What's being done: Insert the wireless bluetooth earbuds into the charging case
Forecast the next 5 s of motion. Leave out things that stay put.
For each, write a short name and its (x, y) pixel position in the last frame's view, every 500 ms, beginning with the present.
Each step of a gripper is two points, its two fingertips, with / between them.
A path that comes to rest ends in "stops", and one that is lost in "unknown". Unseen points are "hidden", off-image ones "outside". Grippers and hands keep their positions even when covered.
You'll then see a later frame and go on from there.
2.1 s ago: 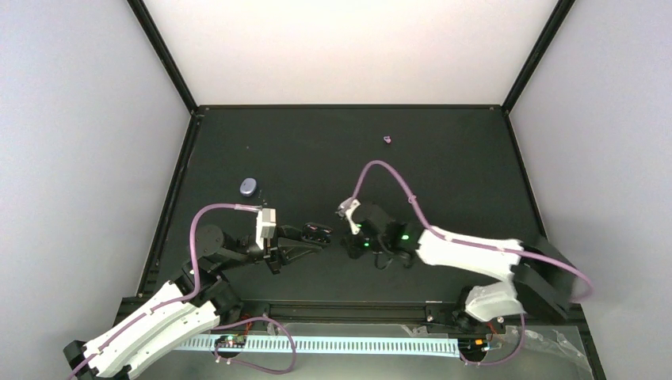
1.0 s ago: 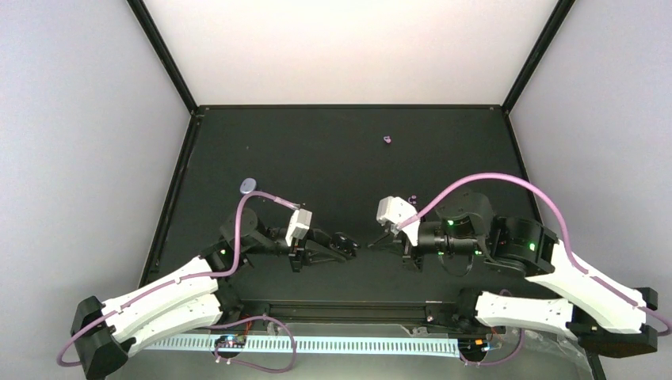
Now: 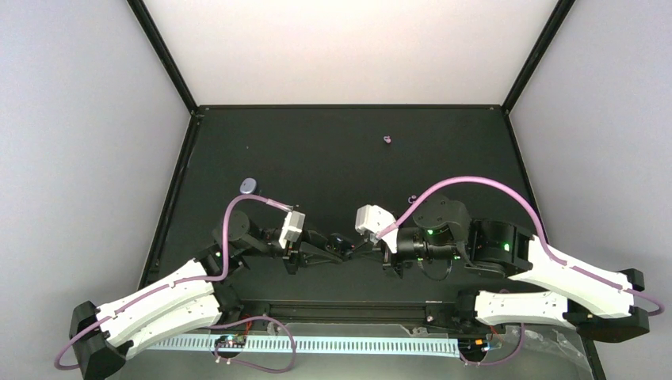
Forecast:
right gripper: (348, 250)/(350, 254) (345, 250)/(347, 254) (343, 250)/(345, 254) (343, 249)/(346, 254) (345, 247)/(348, 256) (356, 238)/(358, 254) (381, 214)/(371, 234) (397, 246)/(403, 261) (407, 254)/(409, 267) (401, 258)/(404, 267) (392, 257)/(395, 265)

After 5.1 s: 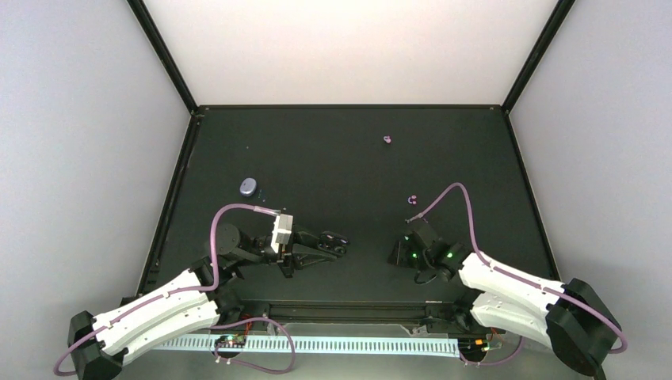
right gripper: (391, 257)/(394, 265) (389, 255)/(394, 264) (388, 259)/(390, 268) (377, 258)/(376, 266) (369, 249)/(368, 256) (386, 248)/(387, 256) (393, 256)/(393, 266) (391, 257)/(392, 266) (390, 258)/(391, 266) stops

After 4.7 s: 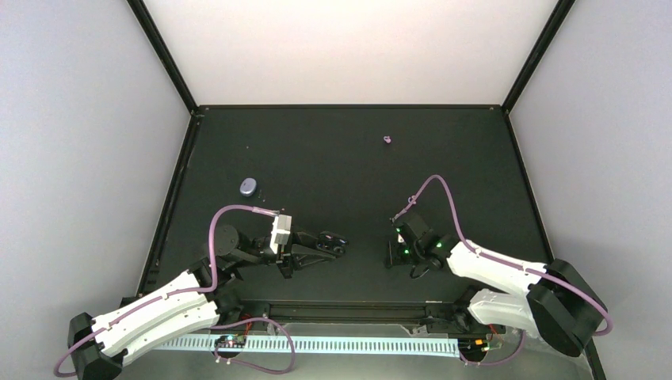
black earbud: (390, 263) (388, 259) (373, 221) (351, 229) (334, 245) (327, 253) stops
right gripper: (387, 260)/(391, 267) (386, 256)/(389, 262) (373, 219)/(374, 223) (351, 227)/(352, 231) (334, 243)/(336, 247) (327, 251)/(329, 255) (326, 250)/(329, 254) (326, 251)/(329, 255) (326, 249)/(329, 255) (326, 247)/(330, 256) (353, 215)/(347, 232)

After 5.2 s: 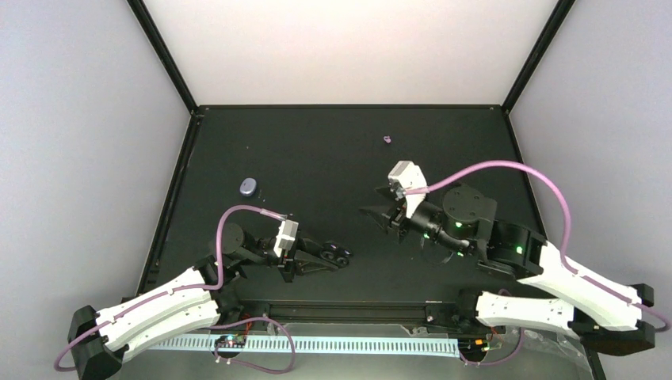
black charging case: (336, 254) (336, 252) (334, 253) (332, 253) (334, 199) (337, 177) stops
left gripper: (326, 248)/(338, 268) (326, 247)/(338, 266) (325, 246)/(337, 265) (323, 246)/(336, 264) (328, 195)/(334, 209) (336, 170)/(340, 183) (339, 170)/(343, 183) (341, 168)/(344, 184) (328, 162)/(332, 180) (274, 145)/(280, 162) (248, 169)/(260, 178)
right gripper: (375, 190)/(359, 210) (358, 210)/(346, 229) (349, 222)/(340, 241) (348, 223)/(338, 244) (364, 223)/(369, 241) (371, 229)/(383, 247) (375, 231)/(388, 250) stops

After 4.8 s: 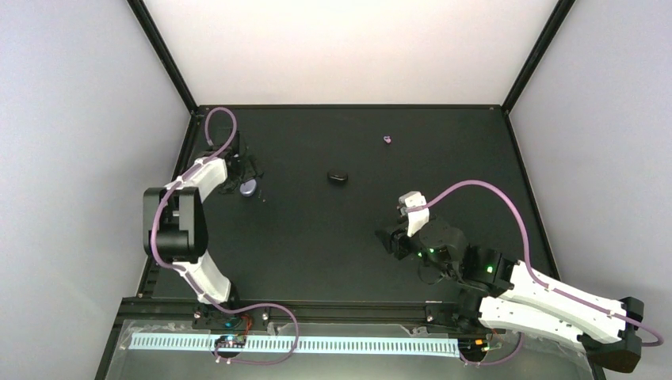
lavender charging case: (248, 187) (249, 187) (251, 186) (252, 186) (269, 201) (307, 225) (323, 230) hidden hidden hidden hidden
left gripper: (250, 164)/(259, 176) (245, 179)/(262, 180) (243, 186)/(262, 182) (244, 185)/(262, 182) (260, 199)/(278, 196) (299, 223)/(317, 219) (305, 203)/(317, 211) (284, 184)/(284, 205) (282, 189)/(278, 211) (285, 192)/(280, 214) (286, 193)/(281, 215)
right gripper: (376, 232)/(390, 251) (377, 232)/(390, 251) (377, 232)/(391, 251) (377, 232)/(391, 251) (378, 232)/(392, 251) (376, 234)/(390, 254) (365, 240)/(378, 257) (324, 234)/(334, 251) (310, 226)/(319, 244) stops

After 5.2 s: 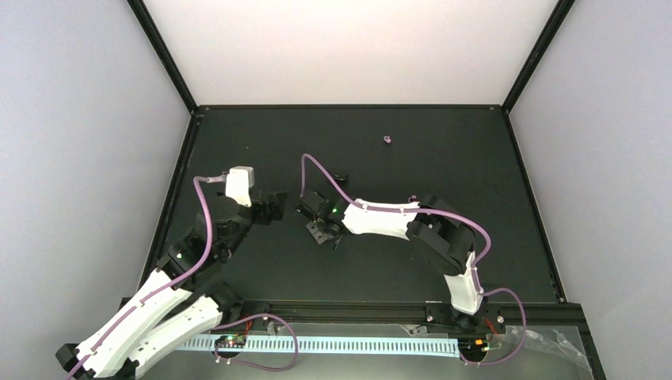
left gripper: (287, 193)/(282, 215) (289, 194)/(283, 216) (290, 193)/(295, 213) (305, 195)/(321, 213) (338, 203)/(339, 224) (353, 209)/(354, 223) (354, 209)/(355, 226) (354, 208)/(355, 225) (350, 206)/(353, 224) (335, 210)/(348, 229) (337, 207)/(351, 226)
right gripper: (310, 225)/(321, 242) (314, 227)/(325, 244) (326, 223)/(336, 242) (351, 215)/(356, 234) (363, 211)/(361, 230) (360, 210)/(355, 229) (356, 209)/(351, 228) (355, 208)/(348, 228) (372, 203)/(347, 234) (375, 211)/(356, 246) (376, 211)/(358, 246)

